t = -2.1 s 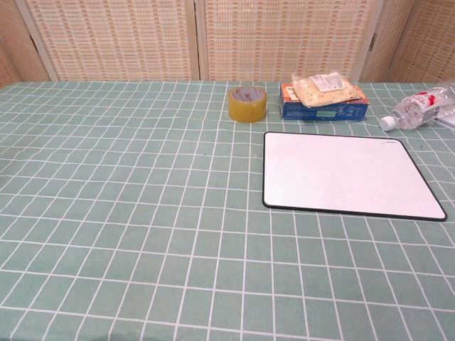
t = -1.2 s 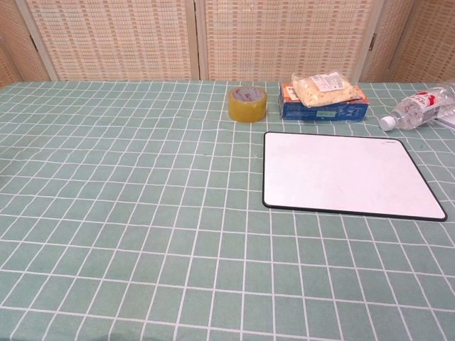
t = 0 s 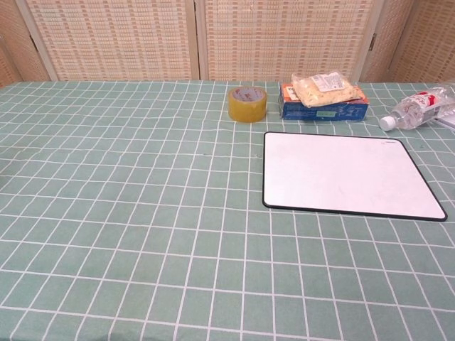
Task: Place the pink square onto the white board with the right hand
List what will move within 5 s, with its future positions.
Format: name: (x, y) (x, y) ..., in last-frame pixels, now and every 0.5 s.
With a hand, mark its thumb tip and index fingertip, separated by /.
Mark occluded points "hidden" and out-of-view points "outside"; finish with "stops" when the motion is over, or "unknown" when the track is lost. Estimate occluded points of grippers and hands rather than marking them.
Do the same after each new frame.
pink patterned card: hidden hidden hidden hidden hidden hidden hidden hidden hidden (395, 143) (362, 159)
right robot hand: outside outside outside outside outside outside outside outside outside (399, 156)/(383, 131) (364, 171)/(351, 148)

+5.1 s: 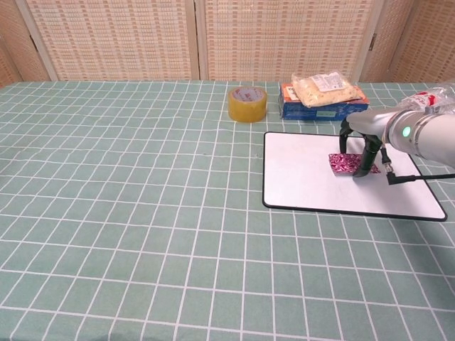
right robot hand: (355, 175)/(343, 153) (360, 172)/(340, 134) (441, 165)/(425, 130) outside outside outside outside outside outside outside outside

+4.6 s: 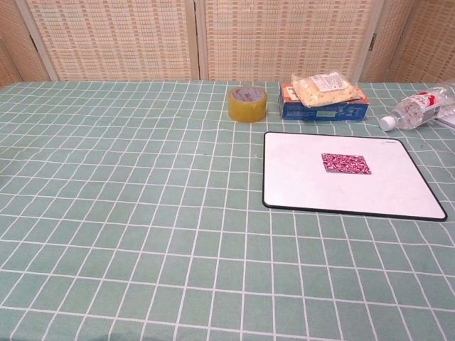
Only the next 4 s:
round white magnet: hidden hidden hidden (428, 153) (379, 152) (354, 155) (348, 159) stops
right robot hand: outside outside outside (426, 161)/(428, 146) (377, 160)/(379, 145) (353, 163)/(354, 148) (355, 160)/(351, 138) (363, 152)/(353, 121) outside

